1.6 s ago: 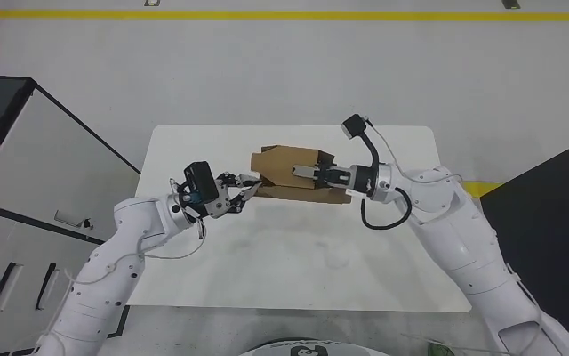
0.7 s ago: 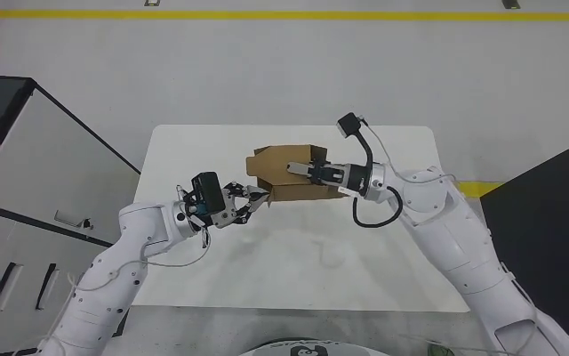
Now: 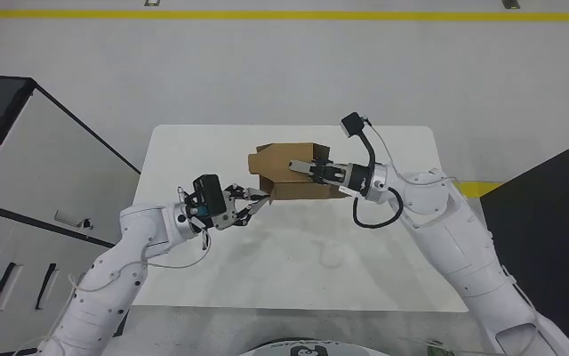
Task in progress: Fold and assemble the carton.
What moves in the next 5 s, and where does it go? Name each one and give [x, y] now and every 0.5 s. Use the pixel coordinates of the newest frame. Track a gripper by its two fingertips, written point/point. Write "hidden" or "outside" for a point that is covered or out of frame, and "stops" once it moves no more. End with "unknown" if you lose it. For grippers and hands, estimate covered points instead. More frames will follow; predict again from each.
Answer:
brown cardboard carton: [293, 172] [295, 174] [297, 176] [298, 177] [297, 179] [296, 186] [294, 192] [296, 195] [296, 193] [297, 191] [297, 198]
robot's left gripper: [271, 195]/[272, 195] [269, 189]/[269, 190] [256, 181]/[257, 182] [259, 182]/[259, 182] [260, 182]/[260, 182] [259, 184]/[259, 184] [263, 188]/[263, 189] [267, 189]/[267, 190] [280, 196]/[280, 197] [261, 182]/[261, 183] [262, 178]/[262, 179]
robot's right gripper: [290, 166]/[290, 166] [287, 168]/[288, 168] [295, 175]/[295, 175] [297, 175]/[297, 175] [298, 174]/[298, 174] [295, 183]/[295, 183] [291, 189]/[291, 189] [292, 191]/[292, 191] [290, 194]/[290, 194] [296, 186]/[296, 186] [294, 203]/[294, 203]

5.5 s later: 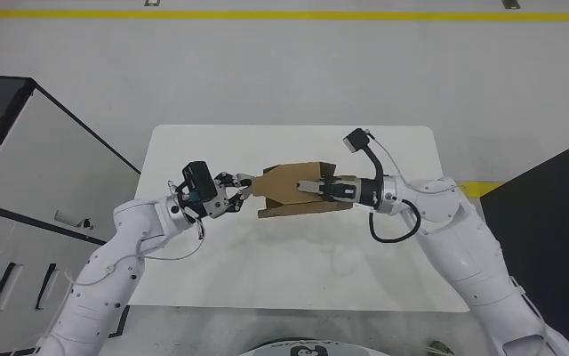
brown cardboard carton: [299, 190] [295, 190] [295, 196] [295, 203] [295, 208] [297, 202] [297, 201] [297, 204] [299, 196] [299, 194] [300, 188]
robot's right gripper: [297, 186]/[297, 186] [293, 187]/[293, 187] [292, 195]/[292, 195] [291, 207]/[291, 207] [291, 213]/[291, 212] [296, 196]/[296, 196] [293, 201]/[293, 201] [294, 199]/[294, 199] [293, 195]/[293, 195] [296, 192]/[296, 192] [297, 184]/[298, 183]

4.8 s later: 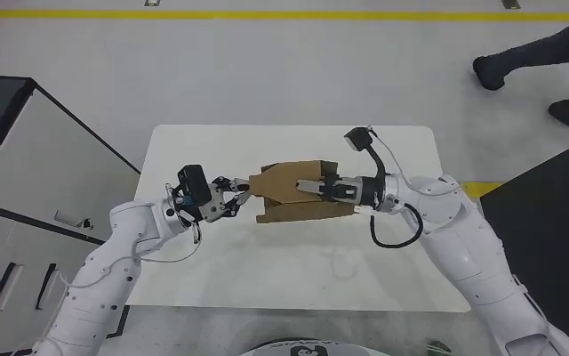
brown cardboard carton: [300, 191] [301, 183] [303, 178] [294, 196] [292, 202] [292, 204] [291, 206] [290, 211] stops
robot's right gripper: [297, 185]/[297, 185] [299, 182]/[299, 182] [301, 176]/[301, 176] [289, 203]/[289, 203] [289, 205]/[289, 205] [291, 199]/[291, 199] [289, 211]/[289, 211] [289, 216]/[289, 216] [289, 218]/[289, 218] stops

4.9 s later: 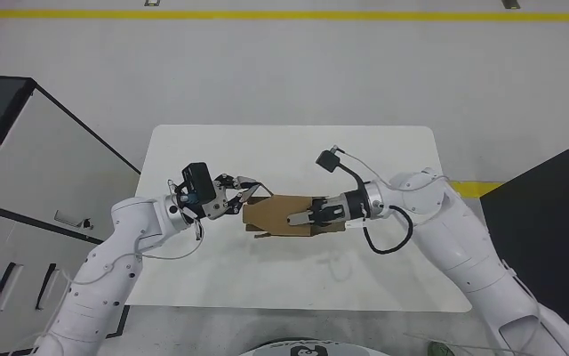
brown cardboard carton: [292, 215] [294, 211] [297, 206] [300, 200] [302, 194] [303, 192] [304, 190] stops
robot's left gripper: [261, 182]/[261, 183] [264, 185]/[264, 186] [256, 176]/[257, 176] [240, 165]/[240, 165] [237, 167]/[237, 167] [252, 180]/[252, 181] [264, 184]/[264, 185] [270, 186]/[270, 187] [261, 177]/[262, 177] [269, 188]/[269, 189] [274, 192]/[274, 193]
robot's right gripper: [289, 221]/[289, 220] [287, 223]/[287, 223] [289, 215]/[289, 215] [302, 200]/[302, 200] [304, 197]/[304, 197] [306, 191]/[306, 191] [305, 190]/[305, 190] [304, 189]/[304, 189] [305, 189]/[305, 189] [305, 189]/[304, 189] [300, 188]/[300, 188]

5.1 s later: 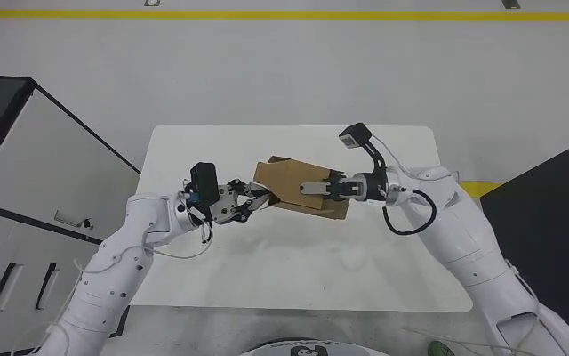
brown cardboard carton: [300, 187] [300, 188] [300, 188] [307, 185] [314, 182] [319, 176] [319, 197] [323, 191] [319, 190] stops
robot's left gripper: [274, 192]/[274, 193] [277, 195]/[277, 196] [281, 195]/[281, 196] [269, 183]/[269, 183] [258, 175]/[258, 175] [254, 170]/[254, 171] [254, 170]/[254, 171] [254, 169]/[254, 170] [269, 187]/[269, 188] [283, 195]/[283, 195] [287, 196]/[287, 196]
robot's right gripper: [299, 190]/[299, 190] [297, 193]/[297, 193] [295, 195]/[295, 194] [307, 189]/[306, 189] [317, 187]/[317, 187] [322, 178]/[322, 178] [328, 194]/[327, 194] [330, 186]/[329, 186] [327, 182]/[326, 183] [324, 184]/[323, 184] [321, 186]/[321, 186]

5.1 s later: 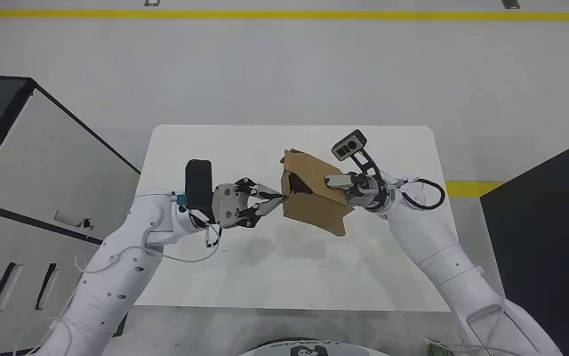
brown cardboard carton: [316, 192] [316, 196] [316, 198] [314, 199] [313, 199] [314, 197] [315, 194] [316, 191] [312, 198] [309, 202] [308, 204]
robot's left gripper: [287, 196]/[287, 196] [290, 201]/[290, 201] [294, 208]/[294, 208] [279, 190]/[279, 190] [297, 201]/[297, 202] [291, 193]/[291, 194] [284, 188]/[284, 188] [290, 203]/[290, 204] [293, 206]/[293, 207] [294, 211]/[294, 212] [297, 215]/[297, 216]
robot's right gripper: [321, 186]/[321, 187] [320, 191]/[319, 191] [318, 194]/[317, 194] [325, 189]/[325, 190] [317, 195]/[316, 196] [318, 192]/[317, 193] [326, 185]/[325, 185] [319, 186]/[319, 187] [317, 195]/[316, 195] [312, 201]/[312, 201] [311, 202]/[310, 202]

